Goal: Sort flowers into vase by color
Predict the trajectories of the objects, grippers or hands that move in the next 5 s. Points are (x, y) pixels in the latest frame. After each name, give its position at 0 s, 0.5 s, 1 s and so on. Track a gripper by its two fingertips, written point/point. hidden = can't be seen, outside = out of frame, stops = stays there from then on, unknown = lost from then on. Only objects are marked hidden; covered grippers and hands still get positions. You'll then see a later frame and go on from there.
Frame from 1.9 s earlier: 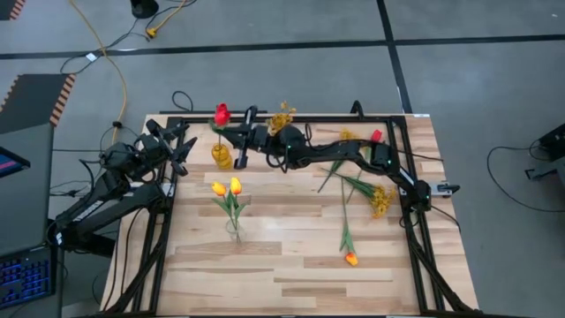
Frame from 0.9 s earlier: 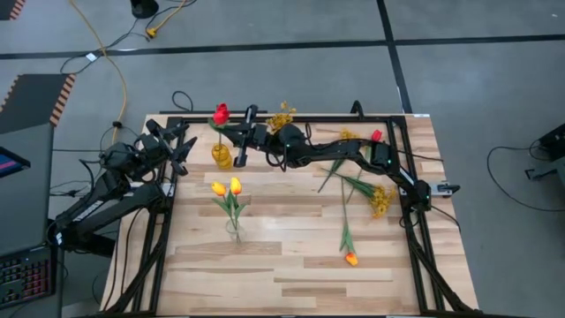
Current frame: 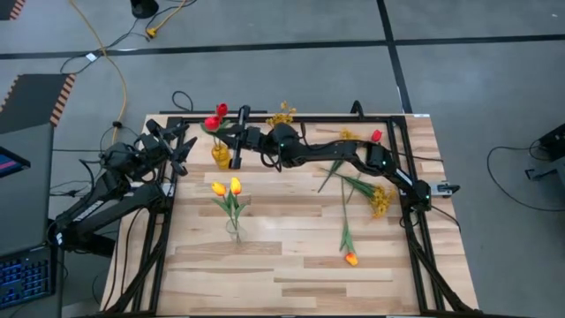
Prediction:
red tulip: (215, 132) (214, 132) (213, 135) (212, 138) (211, 140) (213, 144) stops
robot's right gripper: (211, 130)/(211, 129) (211, 129)/(211, 129) (210, 131)/(210, 130) (209, 137)/(209, 135) (209, 140)/(209, 138) (209, 142)/(209, 138) (210, 146)/(213, 135) (215, 151)/(217, 139) (230, 156)/(232, 144) (272, 164)/(273, 153) (315, 160)/(320, 149)

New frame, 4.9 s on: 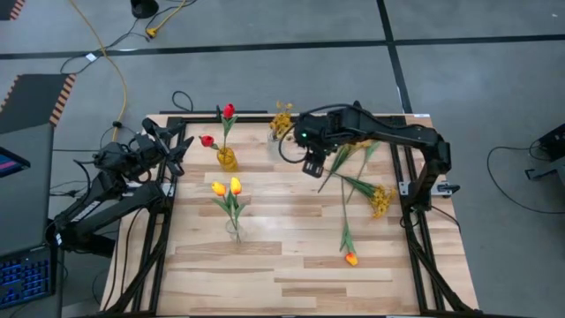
bunch of yellow daisies: (369, 193) (369, 193) (369, 193) (369, 193) (369, 193) (370, 190) (371, 188) (369, 187) (354, 177) (330, 162) (305, 148)
robot's left gripper: (187, 126)/(194, 137) (187, 126)/(194, 137) (188, 127)/(195, 138) (188, 127)/(195, 138) (188, 127)/(195, 138) (188, 127)/(195, 138) (188, 127)/(195, 138) (191, 130)/(196, 142) (188, 130)/(191, 142) (192, 133)/(191, 145) (213, 135)/(211, 146)
robot's right gripper: (309, 160)/(313, 148) (334, 169)/(339, 159) (343, 180)/(348, 171) (350, 186)/(355, 176) (353, 185)/(357, 175) (354, 182)/(355, 178) (355, 183)/(355, 181) (354, 183)/(354, 181) (336, 178)/(335, 176) (302, 173)/(301, 171) (289, 158)/(288, 156)

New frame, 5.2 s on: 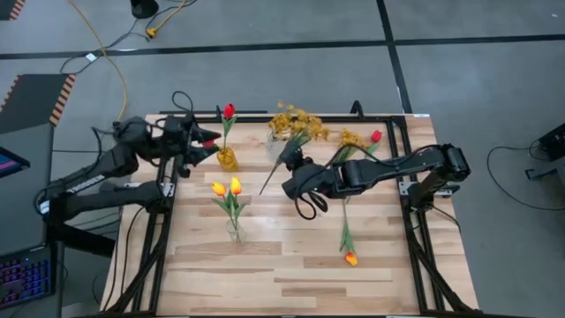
bunch of yellow daisies: (296, 142) (285, 133) (284, 133) (283, 133) (283, 133) (283, 133) (285, 131) (286, 130) (287, 125) stops
robot's left gripper: (221, 136)/(220, 148) (240, 143)/(239, 155) (256, 149)/(256, 160) (260, 154)/(260, 165) (269, 161)/(268, 171) (270, 160)/(270, 167) (270, 163)/(270, 164) (270, 161)/(270, 162) (270, 156)/(270, 157) (271, 152)/(271, 153) (273, 151)/(273, 153)
robot's right gripper: (283, 155)/(282, 154) (274, 150)/(273, 149) (271, 152)/(270, 150) (270, 154)/(268, 153) (270, 154)/(268, 154) (270, 154)/(268, 154) (270, 154)/(269, 153) (271, 158)/(267, 151) (269, 169)/(268, 157) (271, 169)/(277, 155) (268, 165)/(276, 153)

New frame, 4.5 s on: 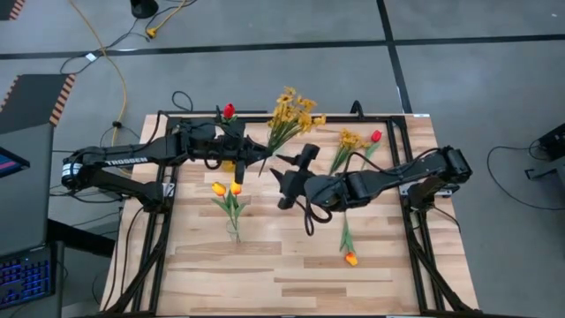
bunch of yellow daisies: (289, 123) (289, 123) (288, 127) (287, 130) (284, 134) (281, 138) (278, 141) (276, 141) (275, 139) (272, 129) (269, 119)
robot's left gripper: (271, 152)/(271, 153) (273, 151)/(273, 153) (274, 154)/(274, 156) (274, 154)/(274, 157) (274, 150)/(274, 158) (274, 146)/(273, 156) (282, 153)/(281, 162) (280, 150)/(280, 158) (280, 154)/(280, 155) (279, 148)/(279, 149) (277, 137)/(277, 137)
robot's right gripper: (271, 169)/(277, 155) (268, 165)/(276, 153) (263, 165)/(269, 155) (265, 163)/(265, 162) (266, 165)/(267, 164) (267, 170)/(267, 169) (266, 172)/(266, 171) (268, 173)/(269, 172) (268, 173)/(269, 170) (267, 175)/(269, 168) (272, 174)/(276, 161)

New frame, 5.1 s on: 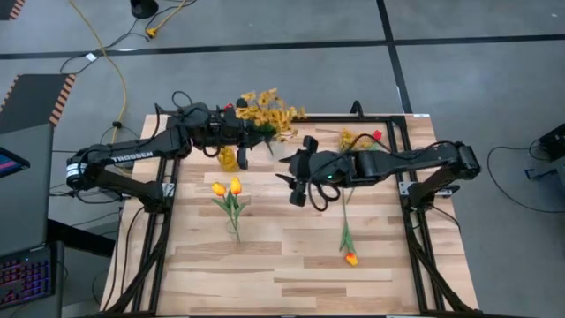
bunch of yellow daisies: (268, 117) (266, 94) (264, 71) (265, 61) (269, 69) (270, 76) (271, 83) (272, 86) (274, 89) (276, 92) (276, 94)
robot's left gripper: (276, 131)/(276, 132) (262, 95)/(262, 95) (257, 70)/(257, 71) (270, 75)/(270, 75) (273, 85)/(273, 85) (270, 96)/(270, 96) (273, 99)/(273, 99) (277, 100)/(277, 100) (277, 102)/(277, 102) (278, 104)/(278, 104) (279, 106)/(279, 106)
robot's right gripper: (276, 173)/(280, 159) (290, 165)/(295, 152) (288, 160)/(293, 148) stops

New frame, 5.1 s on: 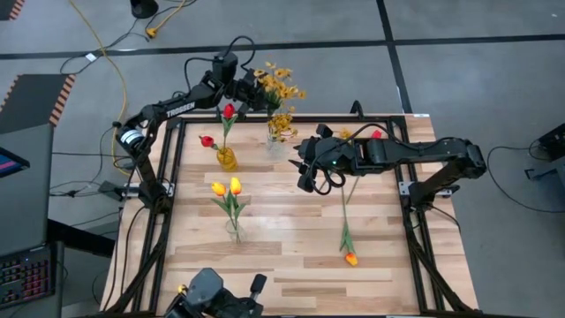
bunch of yellow daisies: (276, 95) (277, 96) (281, 101) (281, 101) (282, 101) (284, 101) (280, 105) (277, 111) (272, 119) (267, 123) (266, 124)
robot's left gripper: (279, 107)/(279, 107) (278, 108)/(278, 108) (284, 112)/(284, 112) (284, 111)/(284, 111) (285, 112)/(285, 112) (289, 110)/(288, 114) (284, 105)/(282, 110) (281, 101)/(278, 110) (269, 91)/(266, 102) (242, 77)/(240, 89) (210, 102)/(210, 117)
robot's right gripper: (289, 160)/(294, 148) (289, 160)/(294, 148) (289, 159)/(294, 147) (289, 159)/(294, 147) (289, 159)/(294, 147) (289, 159)/(294, 147) (289, 159)/(294, 147) (289, 159)/(294, 147) (289, 159)/(294, 147) (294, 157)/(298, 144) (313, 150)/(320, 140)

